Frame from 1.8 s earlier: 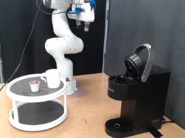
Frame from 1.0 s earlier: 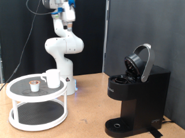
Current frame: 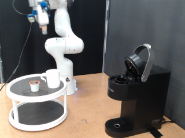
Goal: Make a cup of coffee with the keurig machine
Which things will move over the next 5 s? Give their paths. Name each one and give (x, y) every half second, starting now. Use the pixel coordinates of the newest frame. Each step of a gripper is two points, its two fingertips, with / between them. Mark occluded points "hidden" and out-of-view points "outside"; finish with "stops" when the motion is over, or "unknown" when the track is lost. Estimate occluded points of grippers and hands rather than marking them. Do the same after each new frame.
white coffee pod with orange lid: (35, 86) (35, 86) (35, 86) (35, 86) (35, 86) (35, 86) (35, 86) (35, 86) (34, 81) (32, 72) (42, 64)
gripper: (42, 32)/(44, 34) (34, 33)/(35, 35) (34, 47)/(35, 49) (34, 64)/(36, 68) (35, 76)/(36, 80) (36, 81)/(38, 85) (35, 82)/(37, 87) (35, 83)/(36, 86) (35, 80)/(36, 83) (33, 67)/(33, 69) (40, 63)/(41, 65)

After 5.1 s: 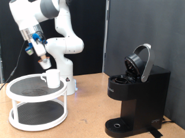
white coffee pod with orange lid: (45, 63) (59, 59) (74, 53) (86, 53) (98, 50) (109, 49) (116, 51) (118, 58) (117, 69) (117, 75) (119, 76)
gripper: (44, 61)/(45, 63) (59, 57)/(59, 57) (75, 51)/(74, 52) (86, 50)/(86, 52) (94, 47)/(95, 48) (108, 46)/(110, 47) (115, 48)/(117, 49) (117, 56)/(120, 57) (115, 67)/(118, 69) (116, 72)/(118, 74) (117, 73)/(120, 75)

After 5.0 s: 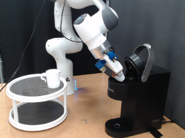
white coffee pod with orange lid: (119, 76) (121, 80) stops
gripper: (117, 73)/(120, 75) (116, 72)/(121, 76) (117, 66)/(122, 69) (117, 59)/(120, 62) (115, 40)/(117, 41) (118, 35)/(122, 36) (131, 29)/(138, 30) (143, 26)/(153, 27) (154, 29)/(164, 29) (159, 37)/(171, 38) (154, 38)/(163, 39)

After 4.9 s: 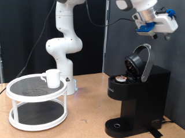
black Keurig lid with silver handle: (139, 63) (139, 63) (139, 63) (139, 63) (139, 63) (139, 63) (137, 63) (132, 66) (129, 70) (127, 74) (127, 74)
gripper: (156, 38)/(167, 39) (147, 44)/(150, 45) (146, 45)/(146, 45) (147, 42)/(147, 42) (150, 41)/(150, 41) (149, 43)/(149, 43) (144, 43)/(144, 43) (129, 47)/(129, 47) (116, 56)/(116, 56) (106, 70)/(106, 70) (104, 77)/(104, 77)

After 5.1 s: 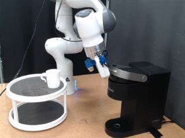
gripper: (104, 77)/(104, 77) (99, 74)/(99, 74) (104, 64)/(104, 64) (114, 63)/(114, 63) (115, 63)/(115, 63) (113, 64)/(113, 64) (111, 70)/(111, 70) (111, 71)/(111, 71) (111, 61)/(111, 61) (108, 59)/(108, 59) (99, 55)/(99, 55)

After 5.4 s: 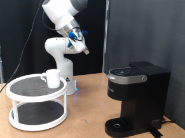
gripper: (88, 53)/(88, 53) (84, 51)/(84, 51) (69, 49)/(69, 49) (57, 49)/(57, 49) (45, 48)/(45, 48) (37, 52)/(37, 52) (37, 60)/(36, 60) (41, 65)/(37, 68) (43, 70)/(38, 75) (46, 73)/(42, 78) (46, 75)/(44, 77)

